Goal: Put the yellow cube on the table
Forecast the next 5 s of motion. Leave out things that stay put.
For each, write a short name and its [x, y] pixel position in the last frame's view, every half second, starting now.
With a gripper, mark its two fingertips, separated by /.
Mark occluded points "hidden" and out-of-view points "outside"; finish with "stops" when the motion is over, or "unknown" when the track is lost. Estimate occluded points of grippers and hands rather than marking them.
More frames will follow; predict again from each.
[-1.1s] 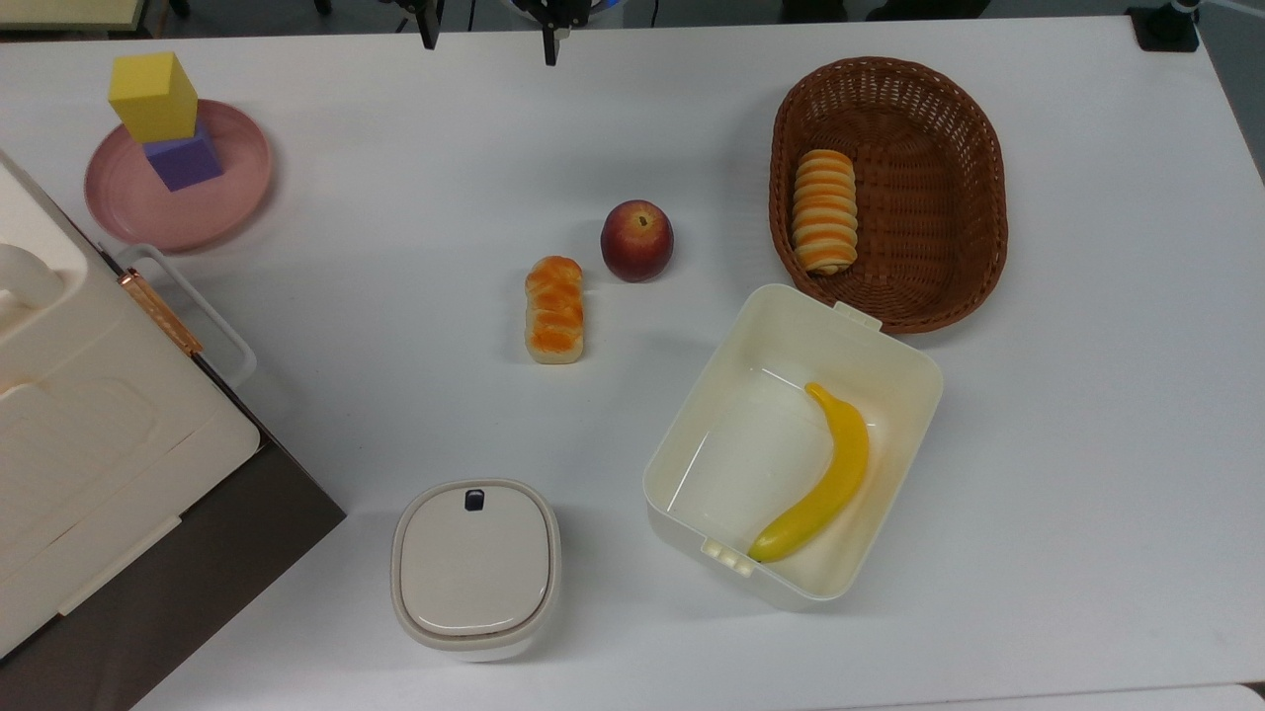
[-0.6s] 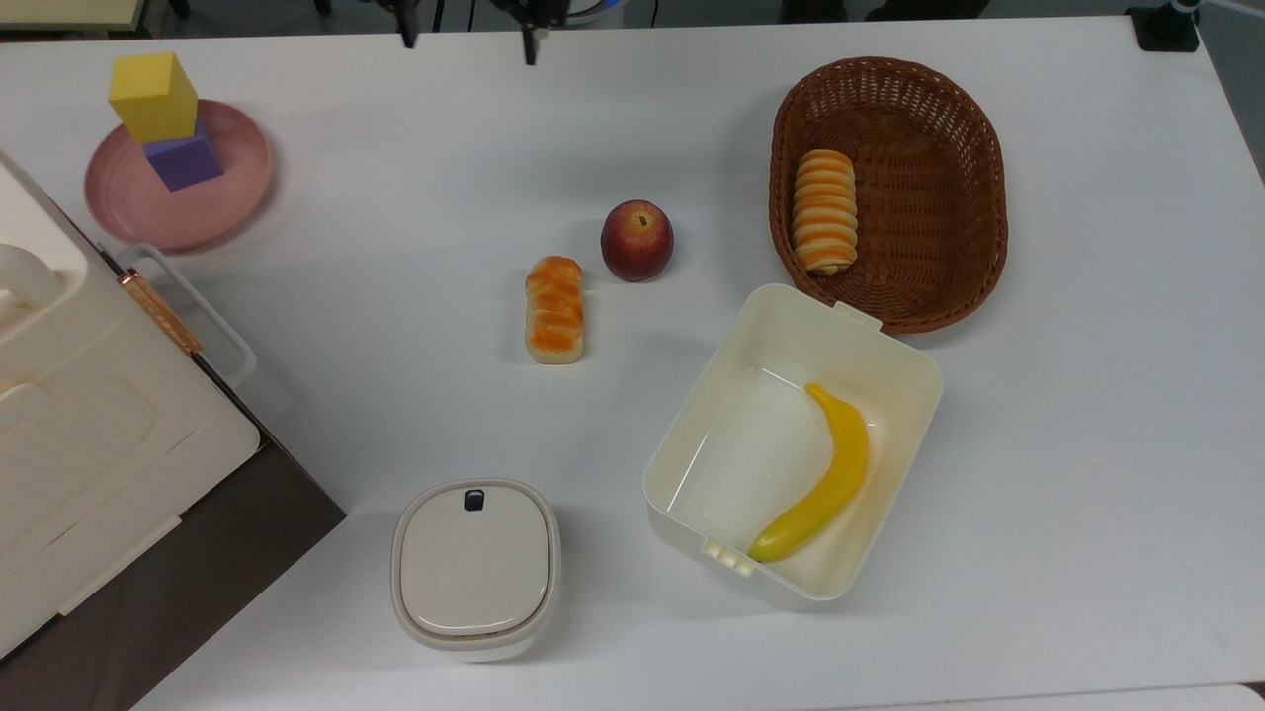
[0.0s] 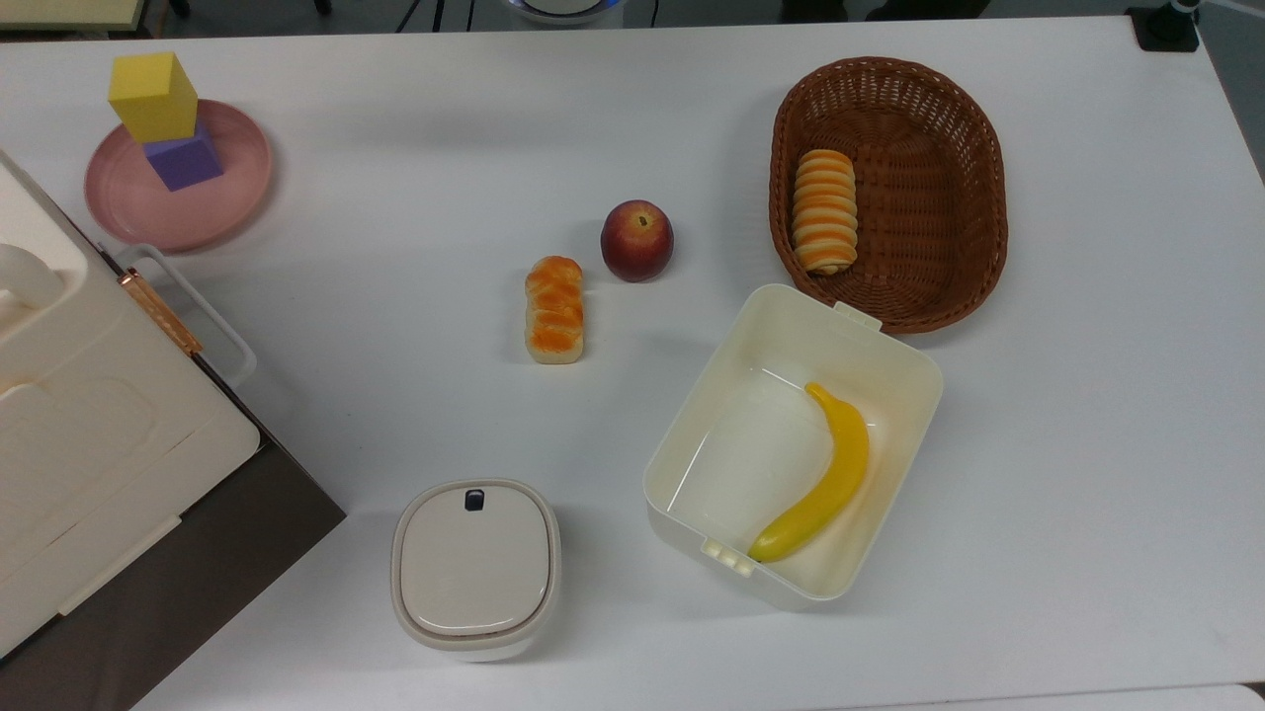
yellow cube: [154, 97] [154, 97] [154, 97] [154, 97] [152, 98] [170, 110] [260, 161] [384, 238] [405, 261] stops
gripper: outside outside [110, 29]/[203, 18] [83, 59]/[173, 49] [106, 93]/[188, 81] [121, 91]/[174, 83] [230, 150]/[286, 144] [332, 190]/[423, 187] [406, 189]/[503, 192] [490, 114]/[594, 120] [465, 51]/[573, 60]

